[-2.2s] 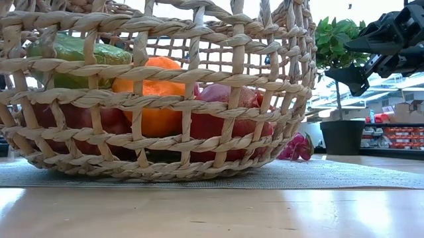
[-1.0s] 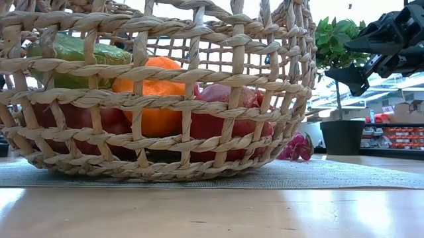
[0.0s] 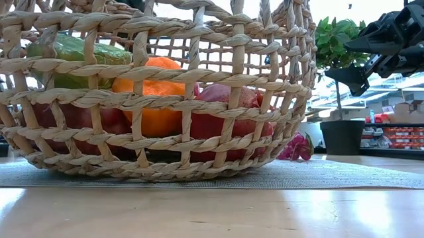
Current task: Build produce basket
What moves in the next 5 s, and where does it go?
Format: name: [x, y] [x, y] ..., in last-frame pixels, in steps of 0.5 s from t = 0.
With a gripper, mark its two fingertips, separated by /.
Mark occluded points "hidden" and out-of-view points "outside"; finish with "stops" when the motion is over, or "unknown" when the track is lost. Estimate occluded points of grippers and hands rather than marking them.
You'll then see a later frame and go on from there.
red apple: hidden hidden hidden hidden hidden hidden hidden hidden [189, 7] [160, 40] [136, 61]
green vegetable: [78, 61] [78, 61] [78, 61] [78, 61] [78, 61] [78, 61] [78, 61] [78, 61] [78, 61] [76, 62] [64, 63]
left gripper: [152, 132]/[182, 129] [152, 135]/[181, 131] [152, 137]/[180, 134] [149, 132]/[176, 129] [142, 116]/[168, 112] [136, 102]/[162, 99] outside outside [169, 3]/[202, 0] [140, 36]/[174, 23] outside

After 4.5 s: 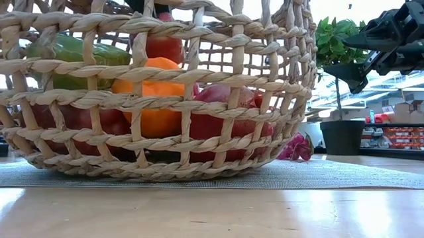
red apple: [160, 40] [136, 61] [105, 71] [96, 77] [92, 79] stops
green vegetable: [76, 62] [64, 63] [50, 62] stops
left gripper: [140, 36]/[174, 23] outside outside outside outside [78, 35]/[94, 52] [86, 43]/[99, 66] [89, 50]/[103, 73] stops
right gripper: [342, 42]/[323, 68] [342, 42]/[323, 68] [342, 42]/[323, 68] [342, 42]/[323, 68] [338, 46]/[323, 69] [322, 59]/[320, 73] [322, 46]/[319, 67] [325, 40]/[318, 66] [303, 61]/[301, 71] [286, 89]/[285, 97] [276, 125]/[280, 130]

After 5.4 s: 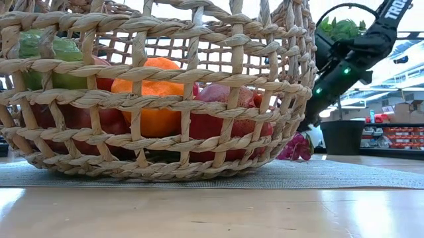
bunch of purple grapes: [290, 145] [291, 145] [285, 140] [274, 83] [281, 2] hidden hidden hidden hidden [171, 68] [171, 69]
green vegetable: [51, 62] [51, 62] [51, 62] [51, 62] [51, 62] [51, 62] [51, 62] [51, 62] [51, 62] [51, 62] [58, 68]
right gripper: [273, 145]/[285, 147] [276, 148]/[284, 149] [272, 139]/[279, 140] [265, 79]/[272, 81] [272, 0]/[278, 1] outside outside outside outside outside outside

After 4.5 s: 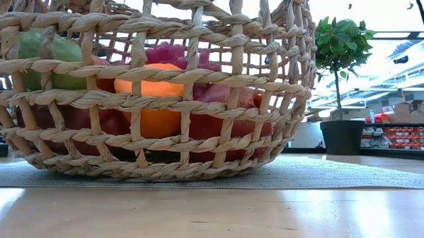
green vegetable: [51, 62] [58, 68] [63, 71] stops
right gripper: outside outside outside outside [337, 0]/[317, 14] [347, 4]/[329, 25] [342, 18]/[329, 38] stops

